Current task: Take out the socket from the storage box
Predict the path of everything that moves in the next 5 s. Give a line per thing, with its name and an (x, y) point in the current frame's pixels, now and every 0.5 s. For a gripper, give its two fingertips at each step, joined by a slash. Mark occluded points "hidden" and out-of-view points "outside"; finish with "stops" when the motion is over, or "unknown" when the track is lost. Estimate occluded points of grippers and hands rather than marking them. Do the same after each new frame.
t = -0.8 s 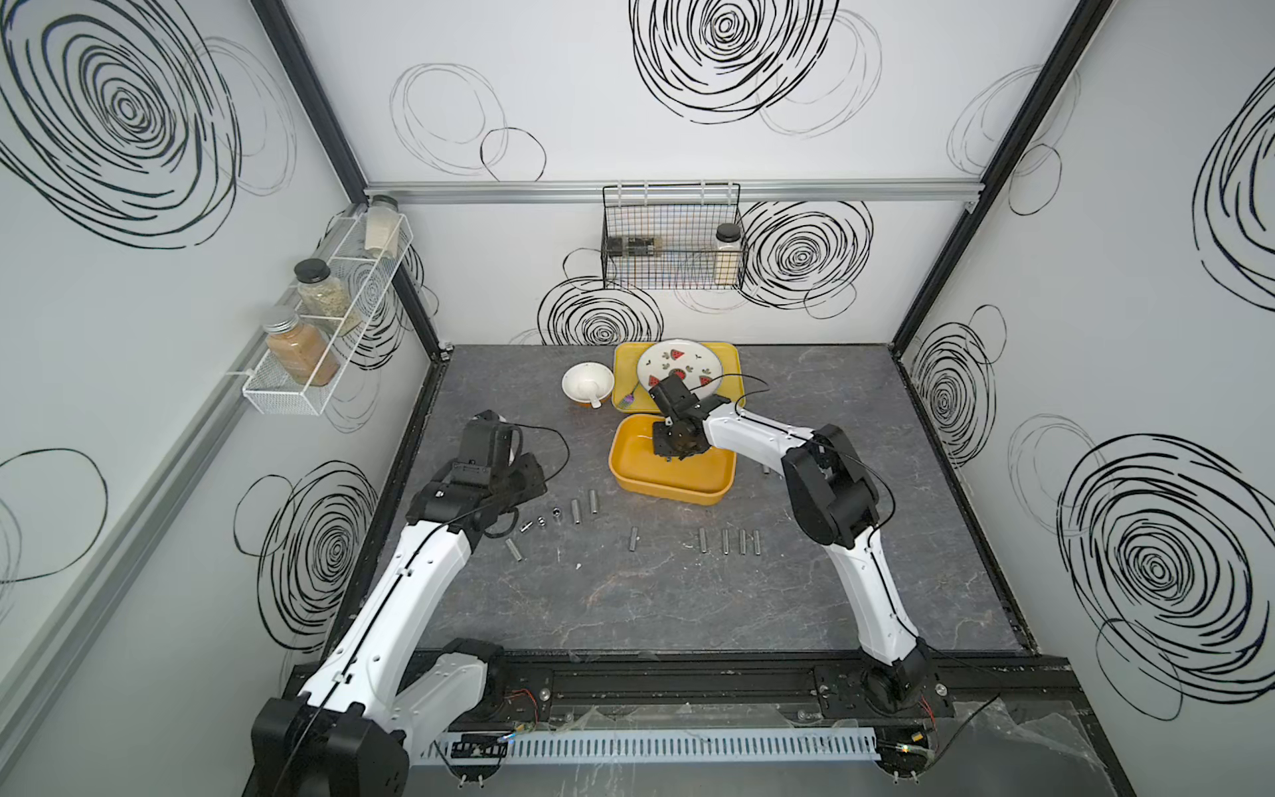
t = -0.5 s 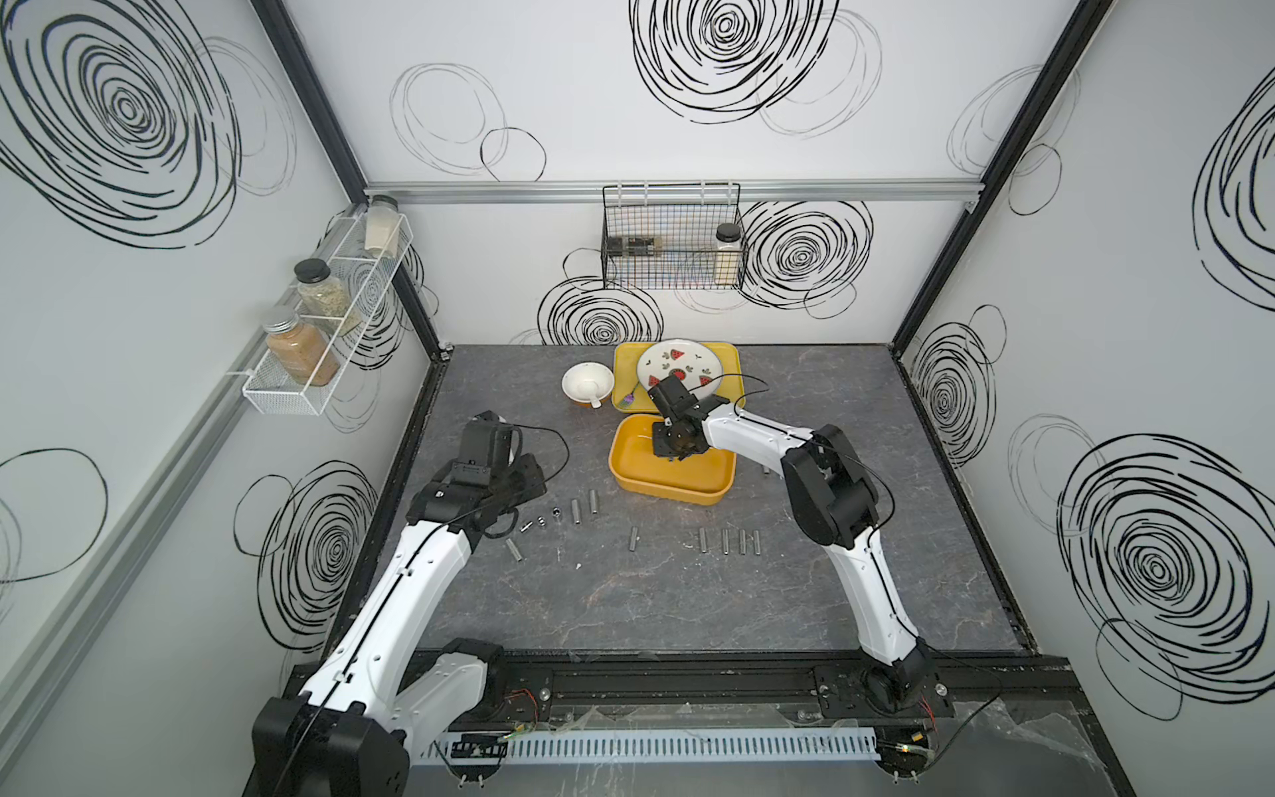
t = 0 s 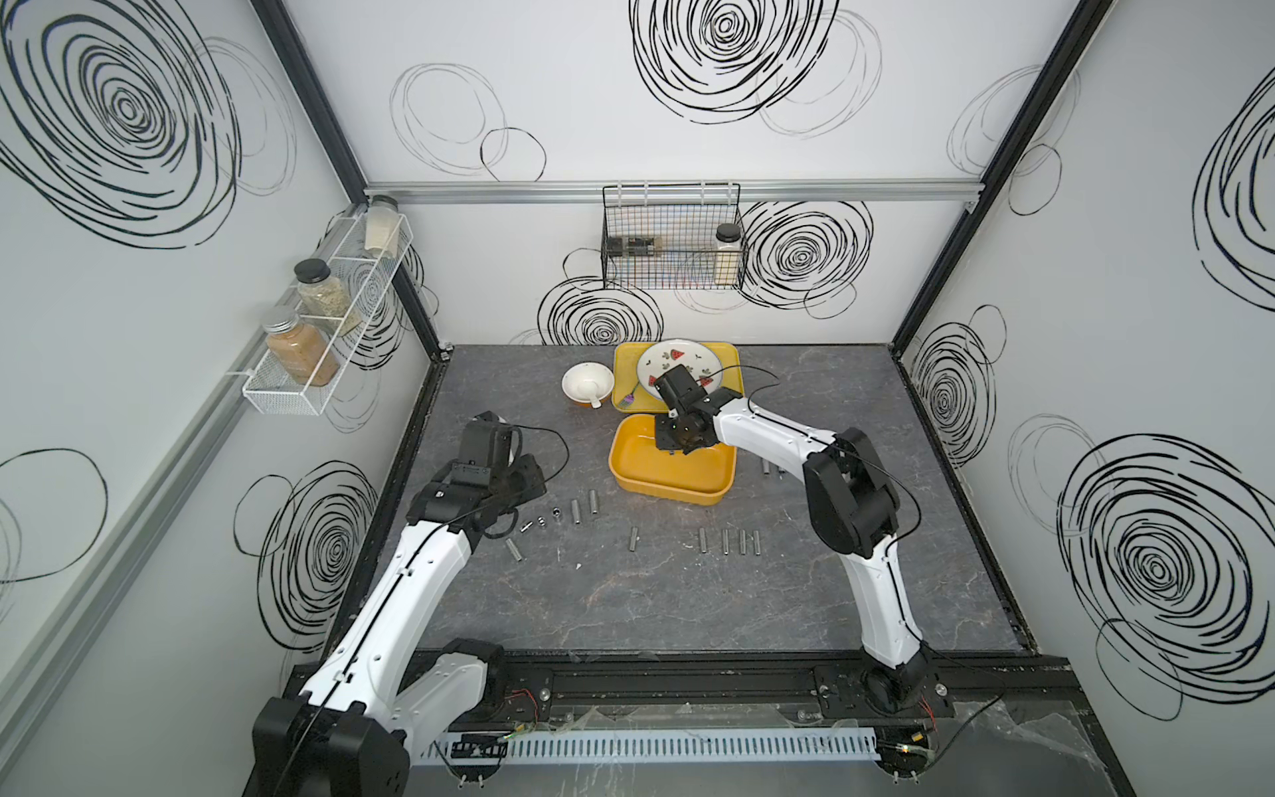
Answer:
robot's right gripper: (666, 438)/(671, 438) (683, 438)/(688, 438) (745, 495)/(750, 496) (770, 531)/(775, 532) (770, 535)/(776, 536) (768, 535)/(776, 536) (766, 536)/(778, 537) (764, 528)/(776, 529) (743, 487)/(762, 489) (724, 463)/(738, 464) (728, 469)/(730, 469)

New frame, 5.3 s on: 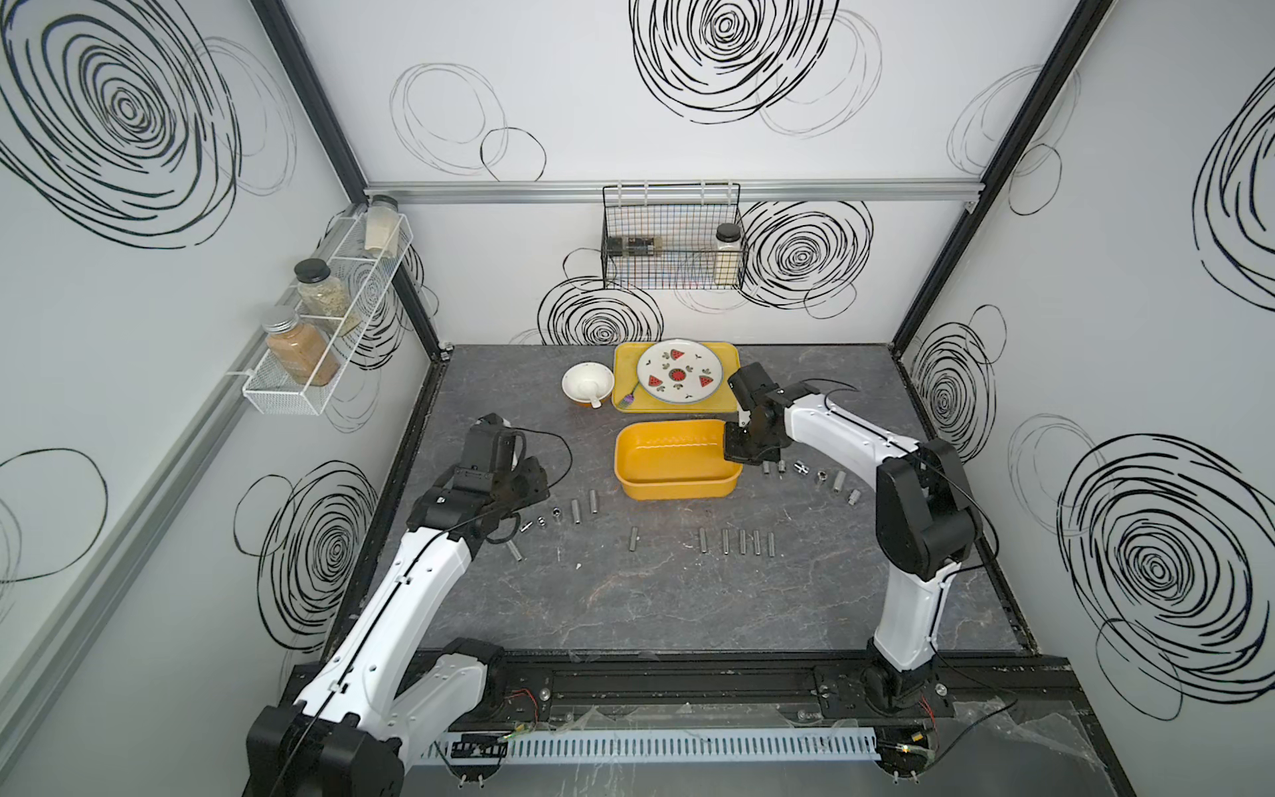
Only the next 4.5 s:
robot's left gripper: (525, 482)/(546, 474) (534, 482)/(555, 476) (535, 483)/(556, 476) (538, 483)/(559, 477) (536, 483)/(557, 476) (489, 478)/(536, 453) (460, 490)/(509, 469) (492, 455)/(541, 450) stops
robot's right gripper: (734, 459)/(737, 459) (736, 468)/(738, 468) (735, 470)/(737, 470) (738, 476)/(744, 477) (734, 455)/(748, 457) (799, 440)/(842, 450) (848, 460)/(894, 477) (845, 458)/(888, 467) (832, 452)/(883, 459) (831, 452)/(883, 459)

